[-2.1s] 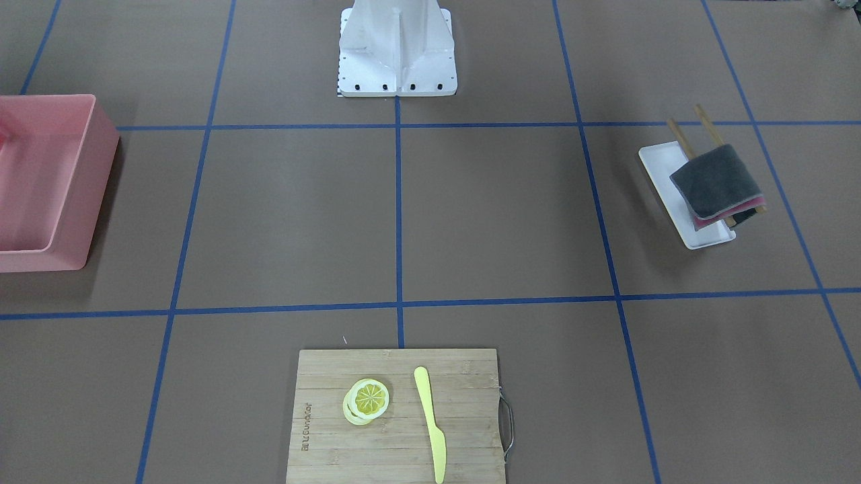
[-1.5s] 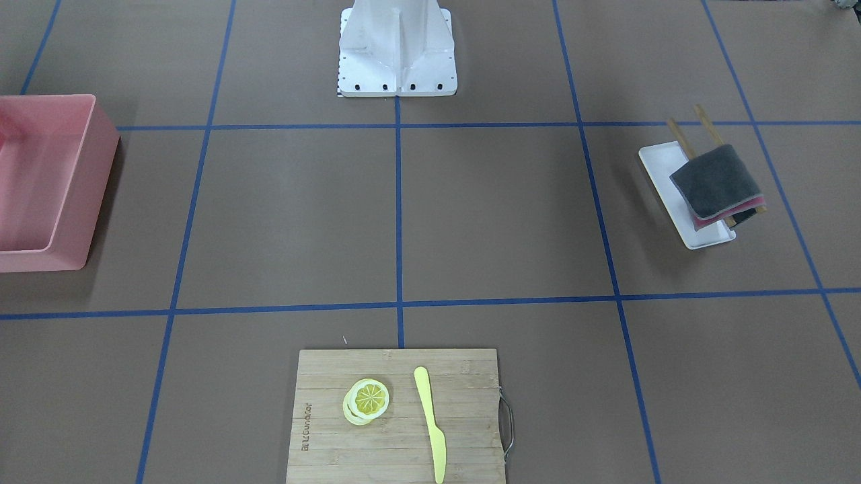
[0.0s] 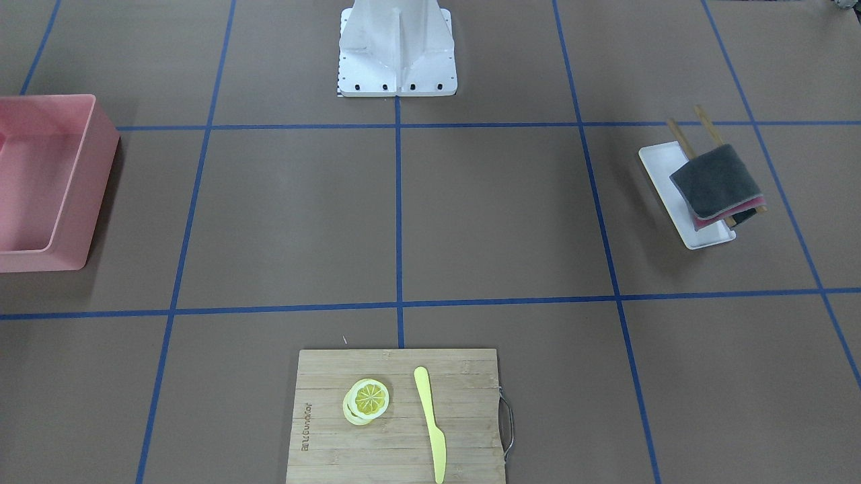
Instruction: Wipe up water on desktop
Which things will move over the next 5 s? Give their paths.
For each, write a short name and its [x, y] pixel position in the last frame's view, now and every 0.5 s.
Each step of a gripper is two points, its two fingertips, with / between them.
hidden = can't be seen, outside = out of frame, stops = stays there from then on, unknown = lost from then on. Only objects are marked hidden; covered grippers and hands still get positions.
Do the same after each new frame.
grey and pink cloth: [718, 186] [718, 186] [718, 186] [718, 186] [718, 186] [718, 186] [718, 186] [721, 186] [729, 186] [736, 186] [729, 215]
robot's left gripper: outside outside/[844, 170] [831, 179]/[789, 170] [795, 180]/[755, 171] [769, 181]/[743, 174] [759, 181]/[742, 176] [754, 181]/[742, 177] [751, 180]/[742, 177] [746, 176]/[745, 176] [757, 170]/[757, 169] [771, 205]/[771, 204]

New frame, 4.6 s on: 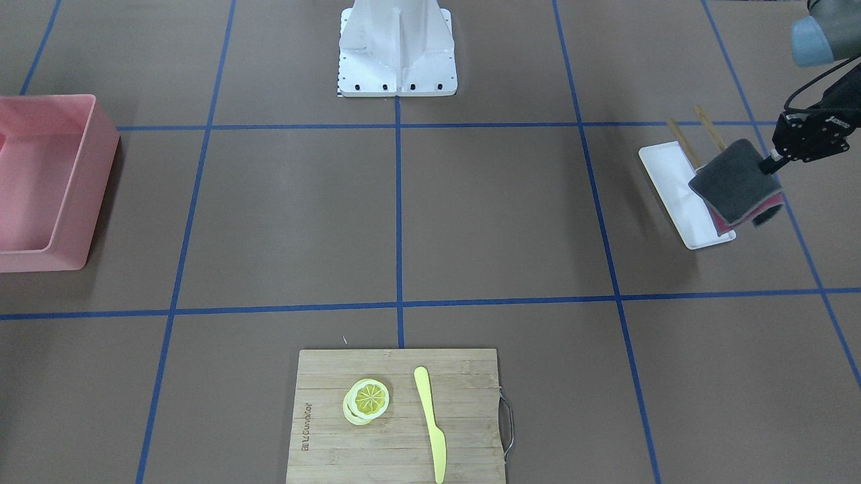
grey and pink cloth: [737, 186] [728, 218] [684, 237] [573, 232] [462, 227] [427, 206] [403, 183] [387, 167] [384, 165] [376, 171] [362, 188]
robot's left gripper: [761, 172]/[761, 172] [770, 209]/[770, 208] [709, 229]/[708, 229] [588, 235]/[588, 235] [471, 213]/[470, 213] [416, 178]/[416, 178] [402, 159]/[402, 158] [395, 145]/[394, 144] [392, 141]/[392, 141] [397, 145]/[396, 145] [456, 170]/[419, 160]
robot's right gripper: outside outside [78, 208]/[14, 233] [238, 215]/[181, 243] [354, 174]/[306, 204] [382, 163]/[342, 187] [381, 168]/[348, 188] [378, 172]/[351, 188] [366, 182]/[360, 185] [360, 185]/[359, 186] [355, 189]/[354, 190]

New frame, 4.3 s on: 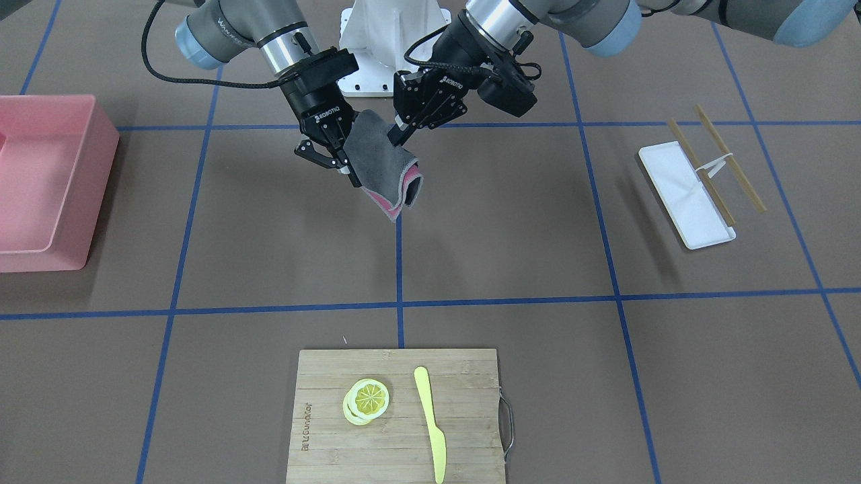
grey and pink cloth: [382, 164] [368, 180] [354, 196] [342, 209] [331, 219] [315, 222] [296, 221] [276, 220] [239, 226] [213, 239] [307, 248]
robot's left gripper: [394, 143]/[394, 143] [422, 156]/[399, 149] [506, 193]/[461, 181] [627, 222]/[567, 209] [790, 221]/[716, 216] outside outside outside stops
robot's right gripper: [361, 185]/[360, 185] [359, 186]/[358, 186] [345, 197]/[344, 198] [328, 211]/[327, 212] [314, 222]/[312, 223] [298, 227]/[296, 227] [255, 199]/[254, 199] [242, 200]/[241, 200] [156, 216]/[155, 216] [161, 237]/[160, 237] [284, 243]/[283, 243]

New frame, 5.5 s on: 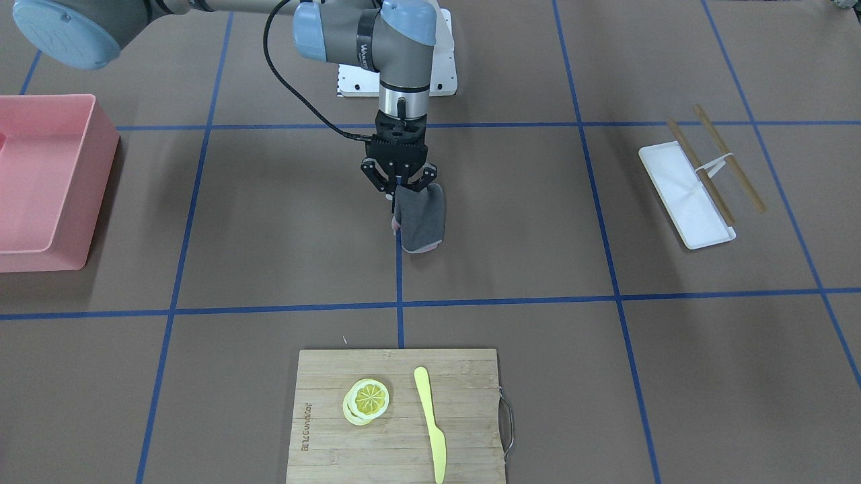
grey and pink cloth: [420, 216] [344, 204] [267, 192] [214, 190] [263, 192] [355, 194] [329, 219] [267, 250] [235, 272] [281, 269] [327, 266]
robot's right gripper: [395, 211]/[393, 211] [327, 201]/[326, 201] [225, 177]/[224, 177] [146, 171]/[144, 171] [230, 196]/[228, 196] [337, 189]/[336, 189] [377, 194]/[376, 193] [279, 239]/[278, 239] [134, 265]/[133, 265] [163, 273]/[161, 273] [290, 262]/[289, 262]

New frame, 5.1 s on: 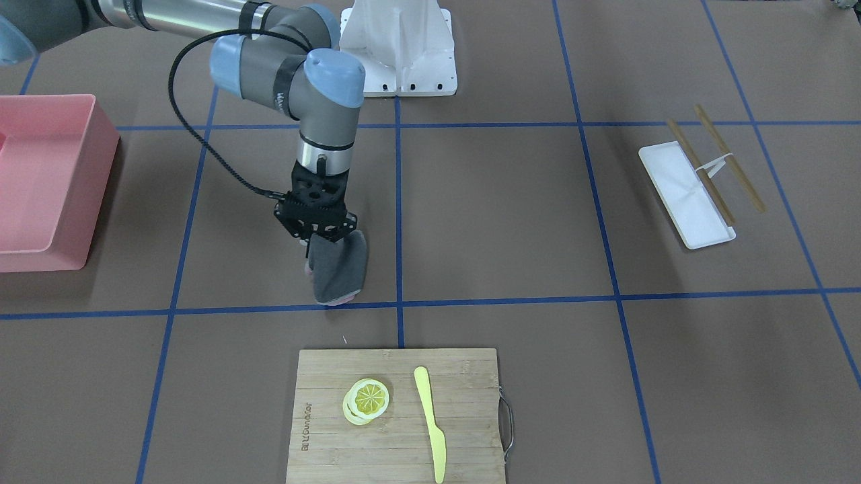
grey and pink cloth: [336, 265] [268, 220] [200, 175] [131, 131] [55, 98] [27, 104] [22, 125] [18, 146] [19, 163] [26, 177] [30, 186]
robot's right gripper: [312, 255]/[311, 255] [365, 228]/[363, 228] [257, 174]/[256, 174] [98, 107]/[96, 107] outside outside outside outside outside [13, 139]/outside outside

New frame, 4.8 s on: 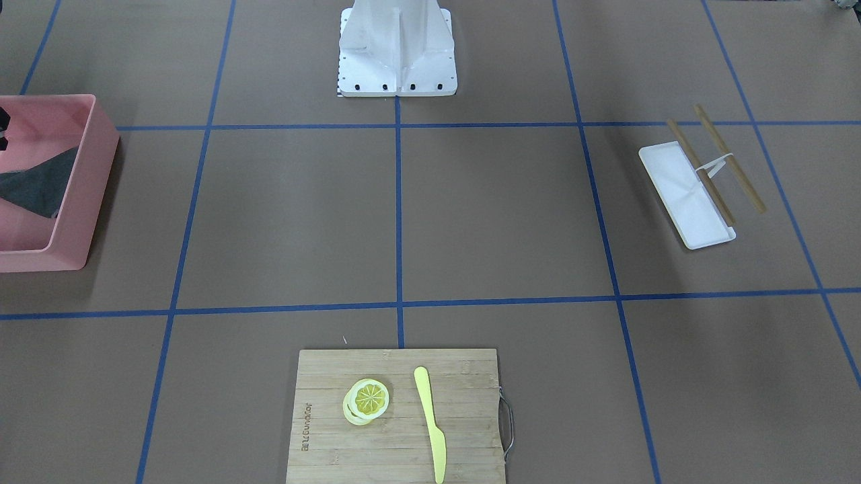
robot's right gripper: [3, 149]/outside outside outside outside outside outside outside outside stops

